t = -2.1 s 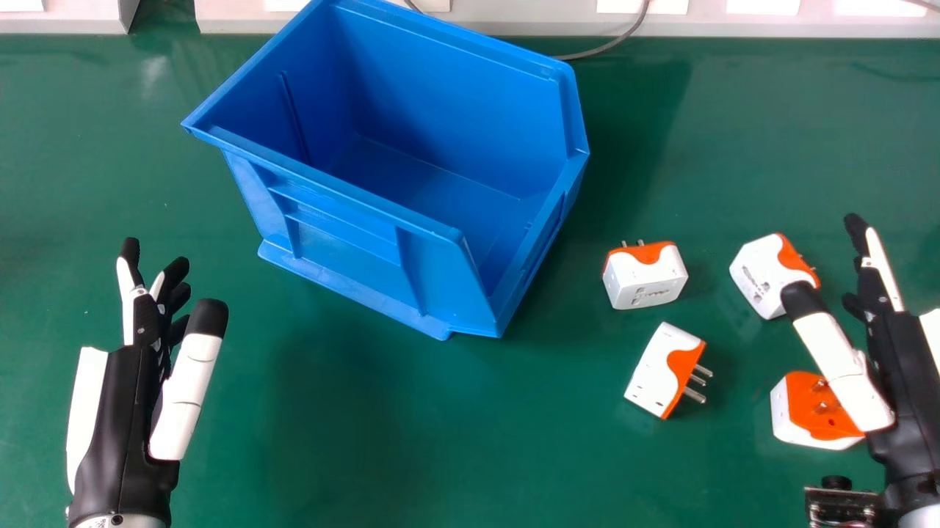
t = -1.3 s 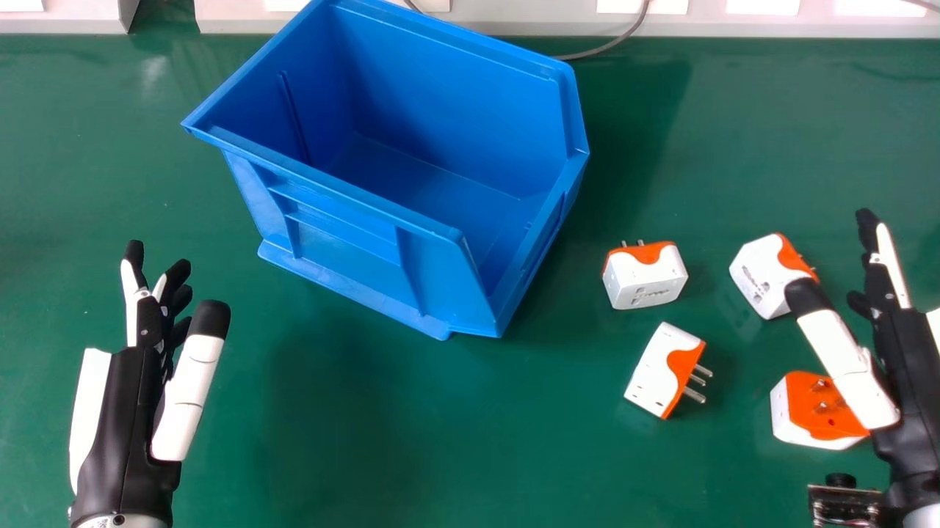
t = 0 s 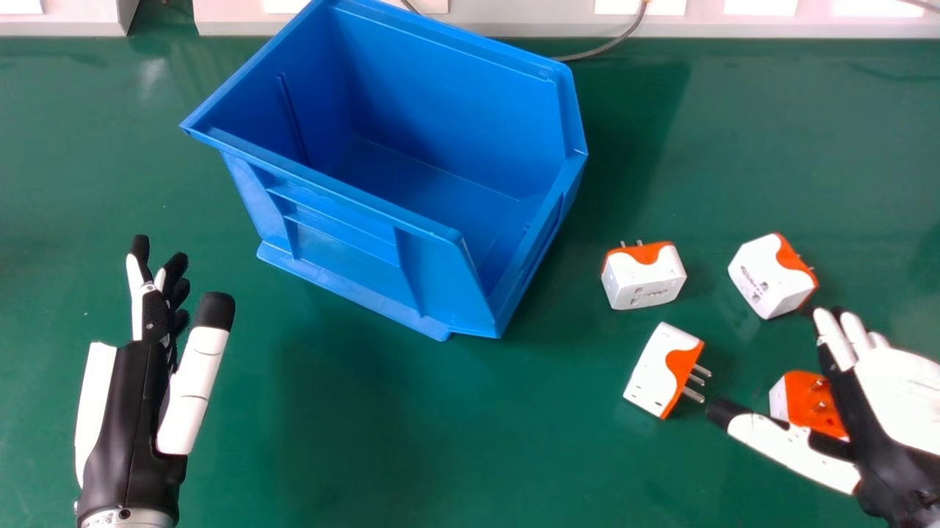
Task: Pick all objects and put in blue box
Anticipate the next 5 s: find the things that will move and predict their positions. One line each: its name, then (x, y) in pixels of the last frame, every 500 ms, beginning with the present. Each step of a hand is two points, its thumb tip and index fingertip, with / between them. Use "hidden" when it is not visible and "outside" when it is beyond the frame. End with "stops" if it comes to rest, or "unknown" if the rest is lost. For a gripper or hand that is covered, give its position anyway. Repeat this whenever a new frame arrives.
white and orange plug adapter: (820, 409) (820, 409) (820, 409) (820, 409) (820, 409) (820, 409) (820, 409) (822, 407) (827, 403) (818, 388) (772, 337)
left robot hand: (217, 299)/(181, 258) (217, 298)/(175, 258) (204, 301)/(164, 263) (196, 302)/(159, 264) (188, 303)/(153, 266) (182, 303)/(149, 267) (179, 302)/(146, 267) (176, 302)/(144, 266) (174, 301)/(142, 263) stops
right robot hand: (714, 409)/(820, 314) (718, 406)/(789, 305) (771, 459)/(809, 312) (788, 473)/(809, 328) (805, 487)/(809, 343) (812, 485)/(810, 352) (803, 458)/(812, 351) (816, 447)/(815, 353) (844, 447)/(820, 356) (838, 437)/(817, 343) (777, 371)/(770, 274)

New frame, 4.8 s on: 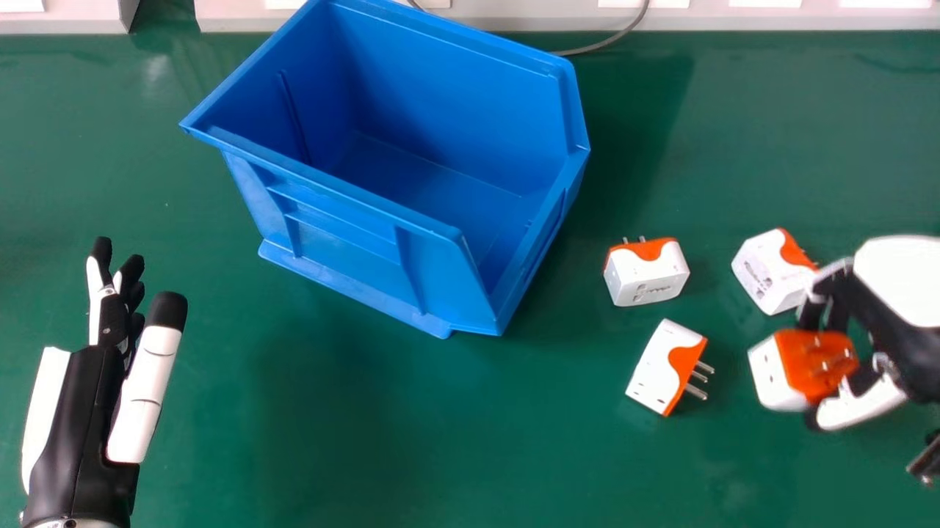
white and orange plug adapter: (803, 368) (724, 290) (730, 304) stops
white and orange plug adapter: (645, 274) (645, 274) (648, 252) stops
left robot hand: (170, 299)/(137, 260) (179, 292)/(144, 257) (185, 293)/(145, 258) (183, 295)/(145, 258) (182, 292)/(147, 257) (182, 293)/(147, 258) (175, 295)/(141, 261) (168, 296)/(133, 262) (162, 296)/(125, 260) (153, 300)/(116, 263) (145, 303)/(107, 265)
right robot hand: (814, 421)/(806, 321) (723, 296)/(717, 204) (640, 192)/(626, 100) (659, 204)/(654, 113) (748, 267)/(724, 170) (810, 343)/(739, 165) (815, 357)/(730, 188) (813, 353)/(727, 213) (818, 346)/(736, 221) (812, 340)/(738, 224) (806, 335)/(748, 237)

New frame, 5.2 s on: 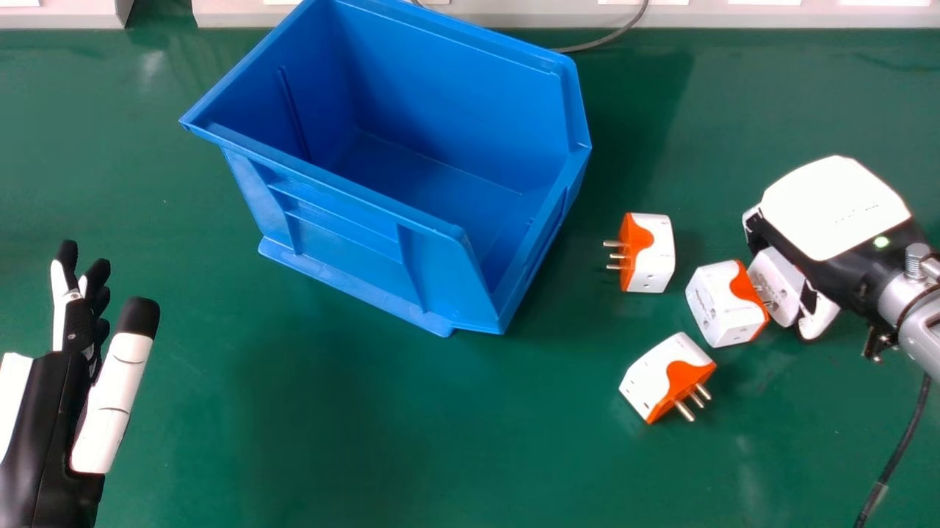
white and orange plug adapter: (787, 282) (786, 265) (783, 229) (755, 122) (589, 66) (474, 89) (442, 139) (447, 187) (449, 196) (450, 204) (446, 209)
left robot hand: (141, 304)/(103, 265) (138, 303)/(98, 263) (147, 299)/(101, 257) (163, 277)/(122, 238) (178, 265)/(147, 233) (190, 267)/(160, 235) (194, 265)/(166, 235) (198, 270)/(171, 240) (201, 266)/(175, 235) (198, 259)/(172, 230) (192, 258)/(167, 230)
right robot hand: (803, 333)/(755, 245) (799, 316)/(756, 228) (790, 282)/(758, 189) (752, 186)/(721, 81) (593, 138)/(552, 18) (488, 155)/(438, 44) (459, 193)/(400, 100) (472, 232)/(407, 154) (477, 234)/(403, 144) (521, 229)/(432, 79) (597, 234)/(508, 34)

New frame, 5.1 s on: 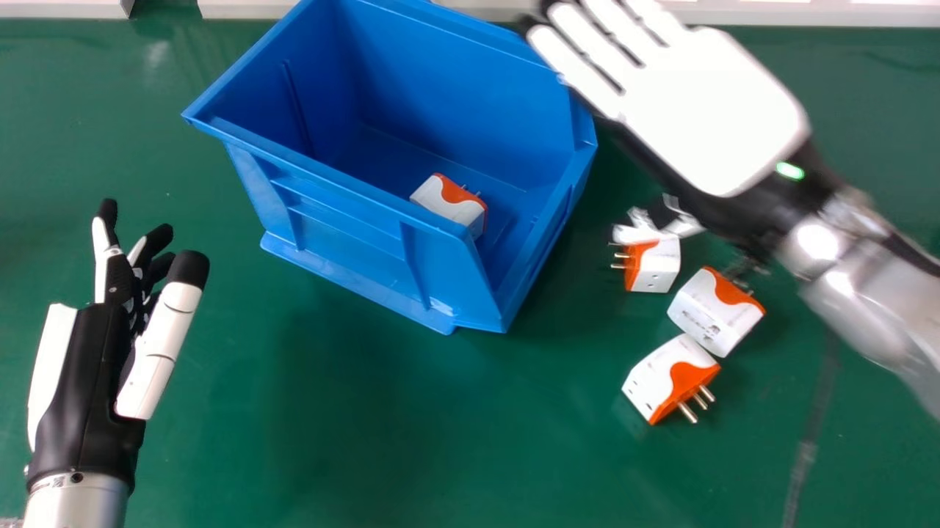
white and orange plug adapter: (714, 311) (714, 311) (714, 311) (714, 311) (711, 310) (707, 309) (699, 308) stops
white and orange plug adapter: (648, 252) (648, 252) (648, 252) (648, 252) (644, 252) (640, 252) (633, 252) (632, 252) (626, 251) (619, 250) (617, 249)
right robot hand: (613, 235)/(523, 25) (746, 326)/(712, 113) (755, 373)/(723, 183) (774, 388)/(712, 237) (777, 388)/(704, 247) (775, 384)/(696, 245) (768, 382)/(682, 246) (754, 374)/(670, 245) (745, 368)/(659, 248) (739, 360)/(652, 244) (735, 356)/(651, 248)

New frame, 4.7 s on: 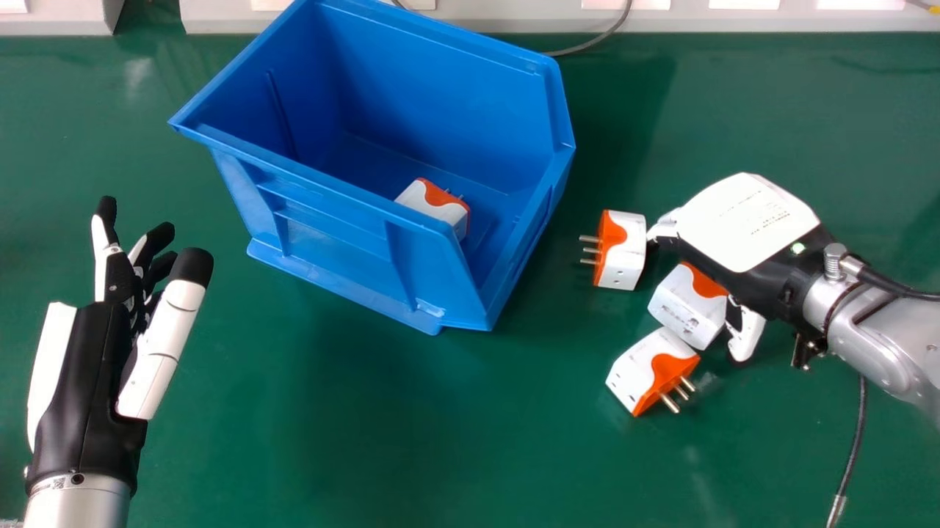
right robot hand: (736, 356)/(649, 241) (734, 356)/(652, 252) (733, 351)/(665, 260) (733, 349)/(679, 260) (732, 348)/(683, 259) (730, 347)/(688, 258) (731, 347)/(689, 259) (731, 348)/(687, 260) (732, 347)/(675, 238) (726, 347)/(662, 226) (714, 351)/(653, 237)

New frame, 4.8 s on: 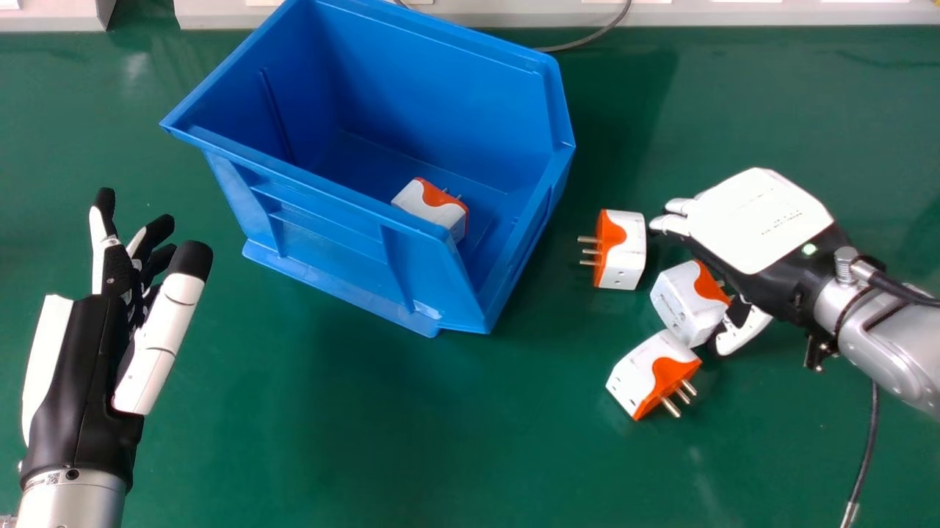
white and orange plug adapter: (692, 302) (695, 303) (698, 305) (698, 305) (704, 279) (660, 225) (581, 165) (500, 121) (440, 144) (479, 176) (485, 159)
white and orange plug adapter: (617, 249) (610, 254) (603, 258) stops
right robot hand: (715, 349)/(652, 229) (712, 354)/(655, 250) (709, 359)/(657, 272) (707, 361)/(656, 280) (710, 336)/(659, 252) (662, 289)/(612, 197) (578, 238)/(527, 135) (495, 198)/(443, 91) (443, 210)/(387, 118) (491, 241)/(432, 161) (497, 224)/(437, 146)

